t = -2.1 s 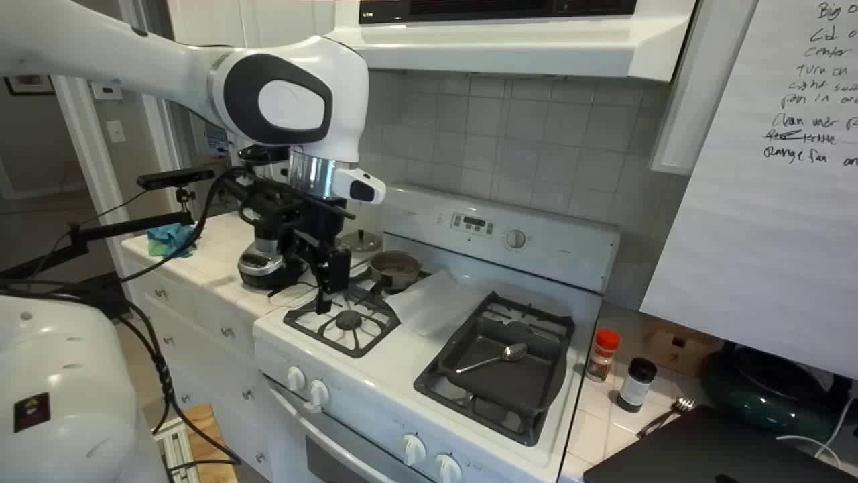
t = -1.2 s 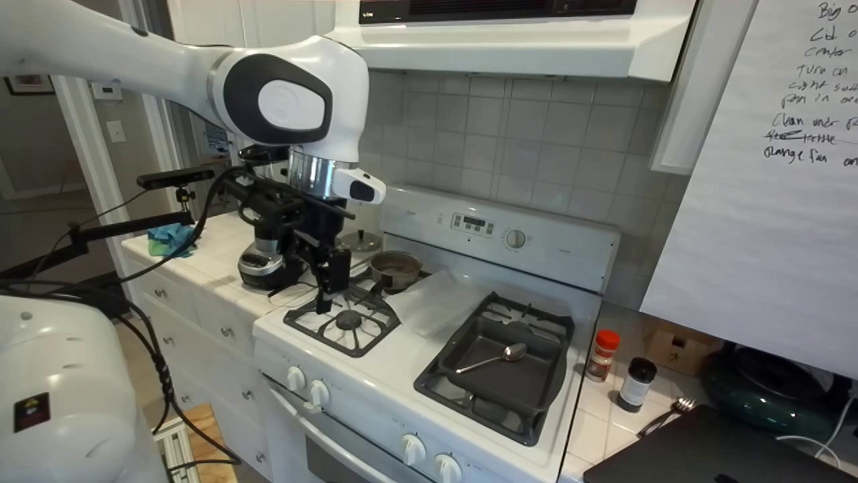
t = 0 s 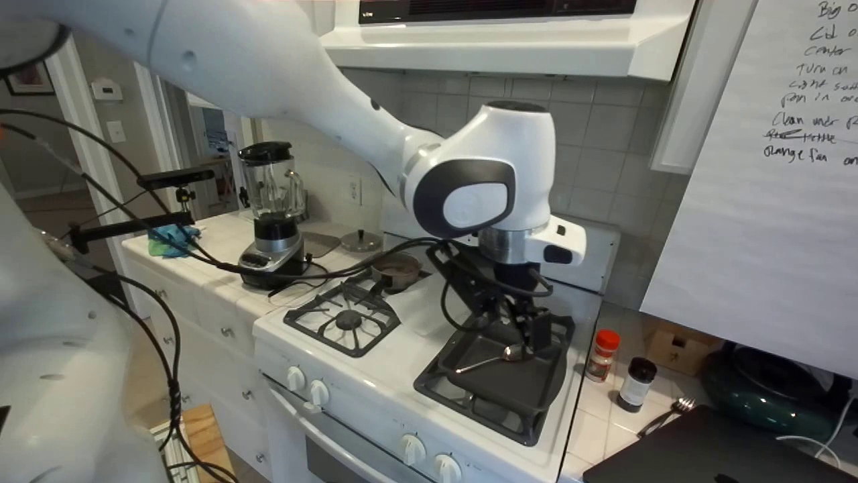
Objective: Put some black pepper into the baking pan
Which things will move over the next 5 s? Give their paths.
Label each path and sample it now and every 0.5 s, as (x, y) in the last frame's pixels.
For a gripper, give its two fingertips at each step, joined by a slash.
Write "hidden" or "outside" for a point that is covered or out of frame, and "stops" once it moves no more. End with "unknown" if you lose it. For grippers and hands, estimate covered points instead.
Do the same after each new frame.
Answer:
gripper: (528, 359)/(496, 323) (579, 371)/(542, 337) (582, 367)/(545, 334) (616, 395)/(578, 361) (638, 403)/(599, 372) (656, 396)/(618, 367) (656, 401)/(618, 373) (660, 404)/(622, 375) (655, 402)/(618, 373) (654, 407)/(619, 379) (645, 404)/(627, 390)

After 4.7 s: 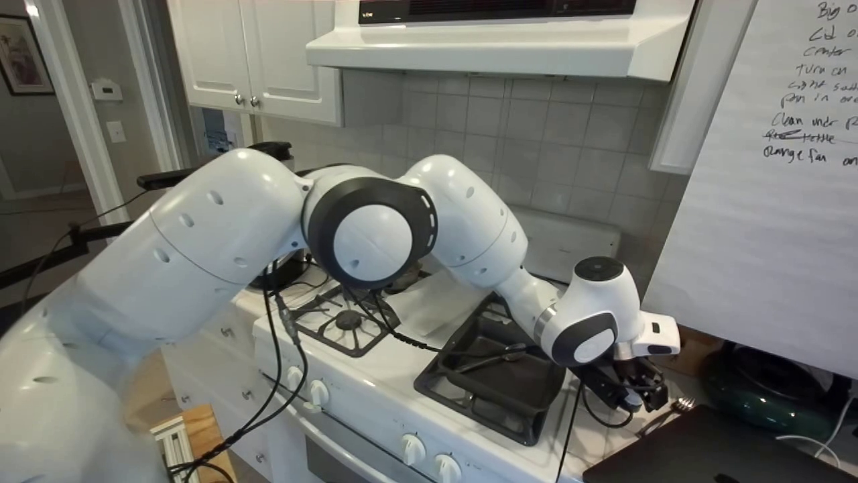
black-capped pepper shaker: (635, 384) (637, 385) (648, 386) (615, 363) (583, 339) (571, 328) (574, 325) (567, 318) (552, 315) (550, 311) (555, 305)
gripper: (650, 407)/(622, 385) (645, 402)/(627, 388) (656, 399)/(635, 386) (640, 382)/(612, 373) (609, 349)/(579, 348) (571, 336)/(545, 339) (586, 332)/(559, 339) (586, 316)/(565, 330) (559, 309)/(545, 325) (553, 305)/(547, 321) (559, 293)/(561, 305)

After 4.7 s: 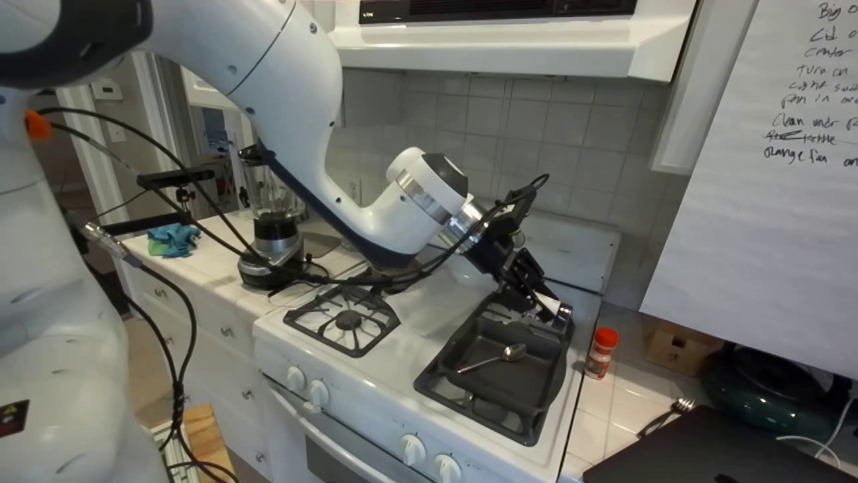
black-capped pepper shaker: (551, 309) (557, 304) (562, 299) (561, 292) (560, 286) (558, 280) (563, 270) (564, 266) (560, 261) (555, 270) (575, 277)
gripper: (554, 301)/(551, 316) (560, 290)/(564, 301) (564, 289)/(568, 300) (565, 277)/(569, 290) (563, 247)/(569, 258) (553, 270)/(558, 283) (569, 242)/(574, 254) (566, 250)/(571, 262) (559, 247)/(564, 258) (557, 255)/(562, 265) (571, 268)/(576, 283)

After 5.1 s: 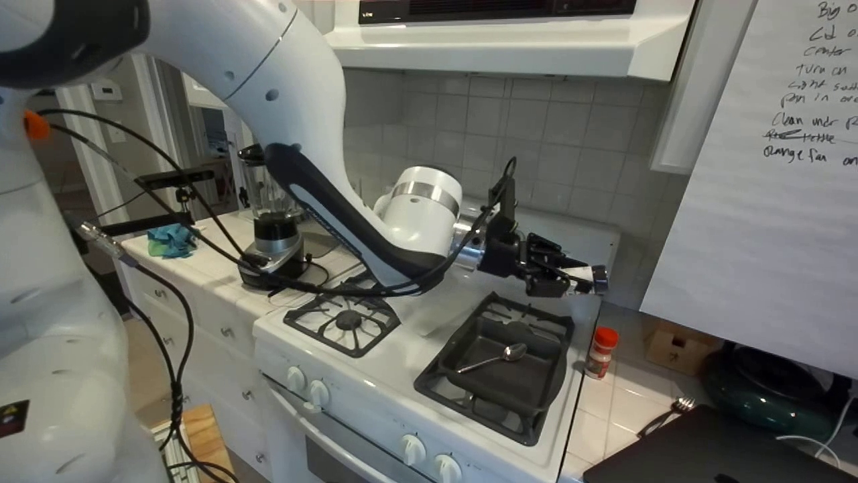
black-capped pepper shaker: (582, 279) (573, 315) (564, 350) (512, 368) (512, 365) (513, 351) (510, 341) (555, 330) hidden hidden hidden
gripper: (583, 269)/(588, 285) (598, 292)/(598, 313) (568, 339)/(562, 359) (515, 361)/(505, 378) (517, 363)/(506, 380) (519, 342)/(509, 360) (512, 337)/(497, 351) (568, 322)/(545, 331) (603, 352)/(577, 352) (633, 364)/(607, 358) (634, 371)/(609, 364)

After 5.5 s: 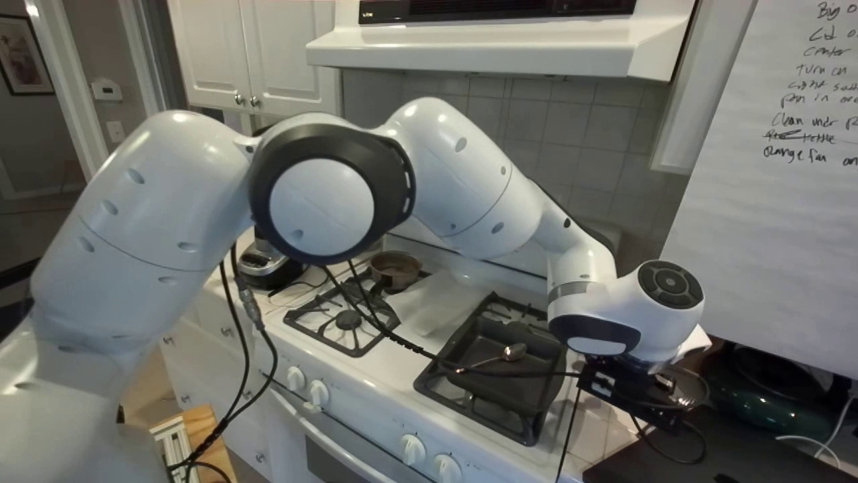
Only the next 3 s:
gripper: (631, 394)/(607, 383) (641, 394)/(619, 382) (645, 402)/(622, 390) (652, 403)/(621, 388) (669, 404)/(620, 381) (658, 400)/(608, 373) (643, 381)/(593, 349)

